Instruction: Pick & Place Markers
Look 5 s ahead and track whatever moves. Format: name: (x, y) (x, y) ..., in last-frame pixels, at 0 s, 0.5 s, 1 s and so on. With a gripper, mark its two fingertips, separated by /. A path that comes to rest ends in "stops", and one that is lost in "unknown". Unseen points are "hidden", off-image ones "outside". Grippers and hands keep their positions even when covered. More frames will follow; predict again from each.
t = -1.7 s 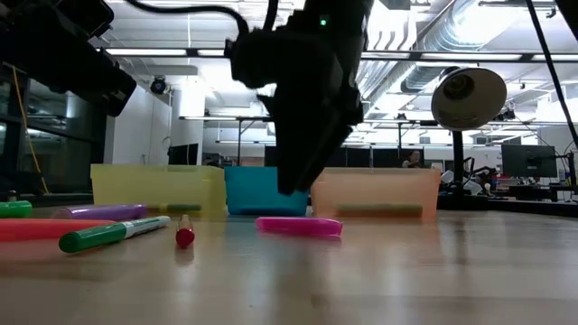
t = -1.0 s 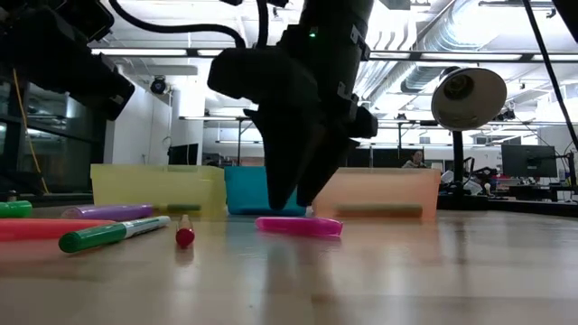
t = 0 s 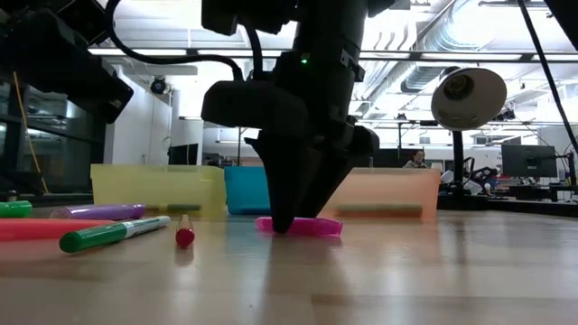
pink highlighter: (299, 227) (306, 226) (301, 204) (283, 168) (277, 160) (270, 152) (272, 164) (272, 165) hidden hidden hidden
robot's left gripper: (124, 83)/(105, 68) (123, 83)/(105, 68) (122, 84)/(104, 69) (121, 86)/(103, 71) (122, 88)/(104, 73) (123, 89)/(106, 74) (125, 108)/(107, 95) (126, 112)/(109, 99) (122, 117)/(107, 103) (120, 127)/(111, 115) (72, 156)/(75, 147)
robot's right gripper: (279, 239)/(299, 237) (299, 243)/(302, 243) (285, 200)/(287, 200) (268, 165)/(270, 165) (270, 152)/(271, 152) (259, 150)/(260, 150) (263, 163)/(263, 163) (265, 166)/(266, 166) (273, 164)/(275, 162) (303, 120)/(303, 117) (360, 127)/(359, 122)

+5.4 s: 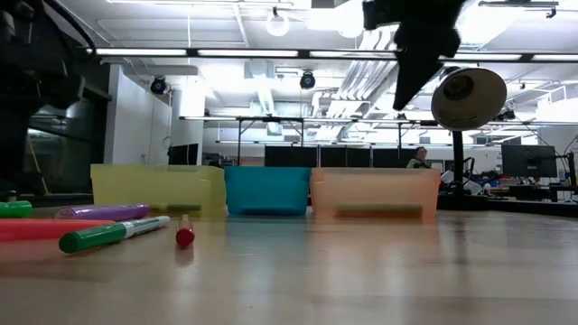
green highlighter: (11, 209) (11, 209) (11, 209) (11, 209) (11, 209) (11, 209) (12, 209) (16, 209) (37, 194) (118, 104) (185, 25)
robot's left gripper: (5, 171)/(14, 165) outside outside outside outside outside outside outside outside (111, 122)/(111, 120) (196, 3)/outside
robot's right gripper: (395, 113)/(396, 110) (404, 116)/(404, 113) (407, 107)/(406, 107) (409, 102)/(407, 103) (407, 100)/(406, 103) (404, 98)/(403, 101) (408, 93)/(406, 97) (406, 90)/(404, 94) (395, 92)/(394, 95) (329, 82)/(333, 87) outside

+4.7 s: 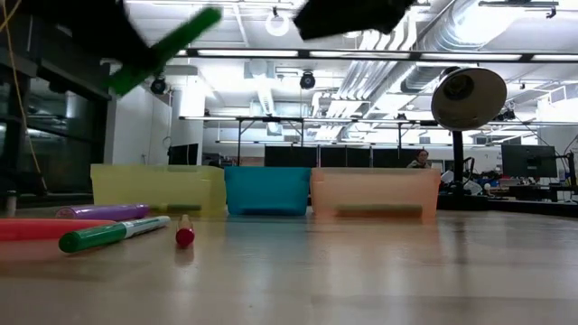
green highlighter: (164, 51) (199, 7) (209, 3) (219, 6) (262, 41) (314, 82) (357, 120) (366, 146) (381, 178) (386, 210) (386, 210)
robot's left gripper: (156, 66)/(154, 62) (210, 0)/outside outside outside (212, 13)/outside (162, 58)/(152, 47) (132, 84)/(122, 84) (128, 104)/(120, 105) stops
robot's right gripper: (293, 26)/(300, 38) outside outside outside (242, 14)/(245, 19) (305, 79)/(305, 79) (346, 117)/(345, 118) (359, 145)/(358, 146) (370, 174)/(369, 176) (366, 182)/(364, 185) (358, 174)/(357, 175)

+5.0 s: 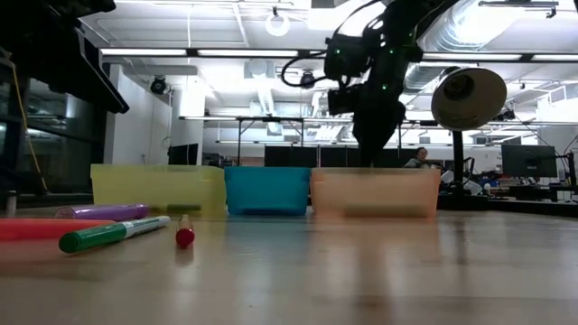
purple highlighter: (102, 213) (102, 213) (102, 213) (102, 213) (102, 213) (102, 213) (99, 213) (93, 213) (89, 212) (90, 212) (114, 192)
robot's left gripper: (129, 103)/(121, 102) (128, 103)/(120, 101) (112, 119)/(112, 108) (88, 149)/(109, 132) (100, 181)/(127, 167) (94, 214)/(124, 205) (77, 228)/(101, 226) (64, 229)/(68, 231) (66, 228)/(65, 230) (90, 226)/(87, 229) (129, 210)/(126, 214)
robot's right gripper: (358, 174)/(357, 175) (345, 133)/(345, 140) (320, 101)/(317, 111) (305, 74)/(303, 84) (310, 65)/(307, 75) (324, 92)/(320, 100) (326, 104)/(323, 112) (319, 94)/(316, 103) (313, 87)/(311, 97) (304, 75)/(303, 87) (302, 73)/(301, 85)

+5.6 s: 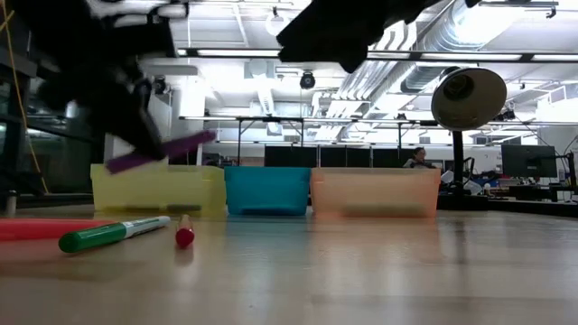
purple highlighter: (160, 153) (162, 92) (163, 40) (169, 17) (177, 11) (183, 16) (184, 19) (192, 30) (202, 44) (222, 59) (278, 85)
robot's left gripper: (163, 154)/(161, 157) (160, 99)/(157, 98) (176, 33)/(171, 28) outside (193, 1)/outside (200, 8)/(194, 1) (197, 12)/(191, 6) (196, 22)/(188, 13) (196, 41)/(187, 32) (161, 47)/(149, 34) (155, 37)/(139, 23)
robot's right gripper: (275, 38)/(276, 53) outside/(243, 12) outside/(218, 6) outside outside outside outside outside (176, 10)/(179, 15) (201, 34)/(204, 38) (262, 73)/(263, 75)

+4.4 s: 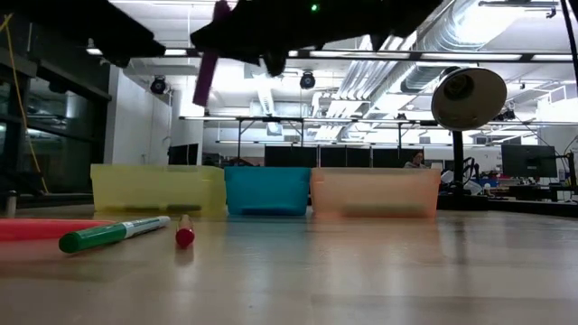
purple highlighter: (210, 54) (267, 80) (311, 100) (335, 118) (349, 138) (364, 157) (374, 191) (382, 206) stops
robot's left gripper: (166, 44)/(155, 31) (158, 36)/(143, 22) (148, 29)/(128, 15) (162, 28)/(142, 13) (160, 41)/(138, 25) (159, 46)/(138, 29) (158, 52)/(136, 36) (162, 80)/(147, 63) (144, 107)/(129, 88) (116, 151)/(98, 136) (117, 160)/(97, 148)
robot's right gripper: (189, 35)/(192, 38) (255, 62)/(256, 65) (286, 96)/(287, 97) (329, 122)/(329, 123) (351, 164)/(350, 164) (360, 169)/(358, 169) (361, 167)/(359, 167) (348, 133)/(348, 134) (312, 98)/(311, 101) (311, 90)/(311, 93) (339, 120)/(337, 125)

